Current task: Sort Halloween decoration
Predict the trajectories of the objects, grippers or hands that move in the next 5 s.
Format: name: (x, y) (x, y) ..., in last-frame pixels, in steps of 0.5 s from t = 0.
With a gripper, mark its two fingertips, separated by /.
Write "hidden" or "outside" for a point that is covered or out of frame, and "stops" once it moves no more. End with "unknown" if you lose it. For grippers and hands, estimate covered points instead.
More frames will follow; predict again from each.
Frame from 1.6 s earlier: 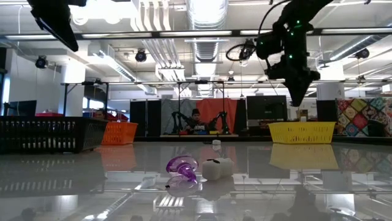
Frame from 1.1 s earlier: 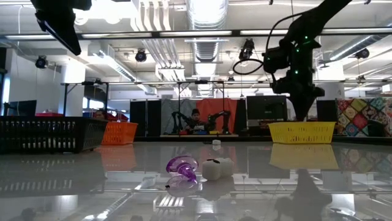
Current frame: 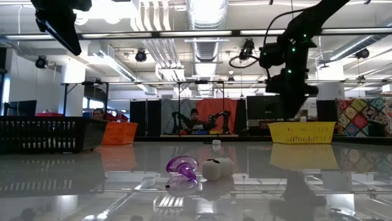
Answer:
small black spider: (206, 142) (206, 142) (206, 142) (206, 142) (206, 142) (206, 142) (206, 142) (205, 142) (204, 140) (196, 132) (165, 108)
robot's right gripper: (291, 121)/(295, 120) (236, 100)/(239, 102) (217, 122)/(220, 125) (207, 138)/(210, 140) (208, 147)/(210, 148) (209, 146)/(209, 146) (203, 134)/(205, 135) (203, 143)/(207, 144) (206, 150)/(209, 151) (194, 136)/(194, 136) (169, 107)/(169, 107)

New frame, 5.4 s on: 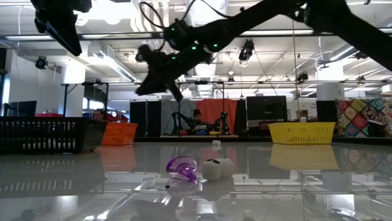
small black spider: (137, 94) (124, 108) (119, 119) (123, 129) (124, 144) (124, 144) (127, 144) (133, 144) (140, 144) (145, 144) (145, 144)
robot's left gripper: (78, 55)/(79, 53) (78, 55)/(79, 53) (78, 55)/(79, 53) (77, 55)/(78, 53) (77, 55)/(79, 53) (79, 55)/(81, 53) (80, 58)/(82, 57) (76, 54)/(77, 52) (72, 51)/(73, 49) stops
robot's right gripper: (139, 95)/(139, 95) (116, 104)/(116, 104) (117, 122)/(119, 123) (114, 115)/(118, 118) (122, 123)/(127, 126) (121, 138)/(125, 140) (127, 150)/(131, 152) (141, 157)/(142, 157) (145, 135)/(146, 135) (143, 136)/(149, 138) (141, 137)/(150, 140)

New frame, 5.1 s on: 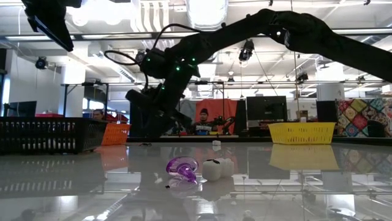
small black spider: (145, 144) (145, 144) (147, 144) (142, 129) (127, 112) (121, 99) (119, 101) (115, 108) (117, 108) (121, 107) hidden
robot's left gripper: (71, 50)/(71, 47) (73, 49)/(74, 46) (73, 48)/(74, 46) (74, 48)/(74, 46) (76, 47)/(77, 45) (79, 45)/(80, 43) (89, 39)/(90, 35) (91, 38)/(92, 34) stops
robot's right gripper: (142, 139)/(150, 141) (141, 147)/(150, 149) (150, 156)/(152, 156) (155, 144)/(155, 144) (130, 113)/(130, 113) (123, 99)/(123, 99) (121, 99)/(121, 99) (117, 106)/(117, 106) (118, 104)/(119, 106) (117, 100)/(119, 103) (114, 100)/(116, 103)

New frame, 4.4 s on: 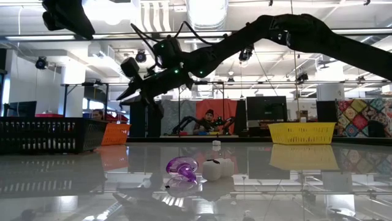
robot's left gripper: (92, 38)/(93, 34) (93, 37)/(94, 33) (87, 37)/(87, 32) (86, 38)/(86, 34) (65, 38)/(60, 31) (48, 24)/(40, 14) (46, 27)/(38, 16) (48, 25)/(39, 14) stops
robot's right gripper: (117, 100)/(119, 103) (115, 100)/(117, 103) (132, 89)/(135, 92) (194, 69)/(196, 70) (250, 56)/(251, 57) (312, 73)/(313, 74) outside outside outside outside outside

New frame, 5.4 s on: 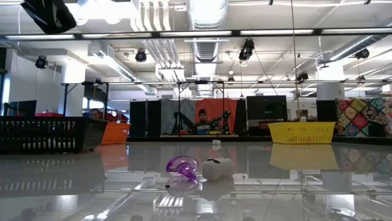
robot's left gripper: (49, 22)/(40, 11) (54, 17)/(45, 6) (64, 18)/(57, 9) (82, 25)/(78, 19) (79, 28)/(77, 21) (79, 29)/(78, 21) (78, 29)/(78, 22) (77, 34)/(78, 26) (75, 47)/(74, 40) (102, 49)/(103, 42) (123, 52)/(127, 42)
robot's right gripper: outside outside (389, 102)/(389, 102) (326, 101)/(326, 101) (301, 107)/(301, 107) (300, 129)/(300, 129) (293, 126)/(297, 126) (276, 105)/(281, 107) (260, 71)/(263, 74) (268, 60)/(273, 63) (284, 56)/(289, 60)

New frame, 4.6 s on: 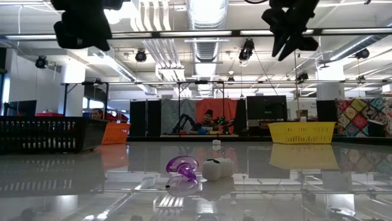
translucent purple toy: (183, 168) (183, 168) (183, 168) (183, 168) (183, 168) (183, 168) (170, 170) (166, 171) stops
white skull toy: (218, 169) (218, 169) (218, 169) (218, 169) (218, 169) (218, 169) (220, 169) (232, 147) (226, 120) (187, 81) (127, 49)
robot's left gripper: (106, 50)/(108, 41) (131, 49)/(136, 36) (161, 61)/(171, 49) (168, 102)/(183, 93) (181, 127)/(199, 119) (199, 125)/(220, 110) (203, 162)/(229, 149) (205, 179)/(218, 180) (211, 121)/(211, 121) (166, 90)/(166, 90) (121, 45)/(121, 45)
robot's right gripper: (272, 58)/(277, 61) (284, 56)/(290, 59) (286, 54)/(291, 57) (293, 54)/(298, 57) (293, 54)/(298, 58) (293, 54)/(298, 58) (293, 54)/(297, 58) (293, 54)/(297, 58) (294, 54)/(298, 58) (298, 51)/(302, 54) (306, 41)/(311, 45)

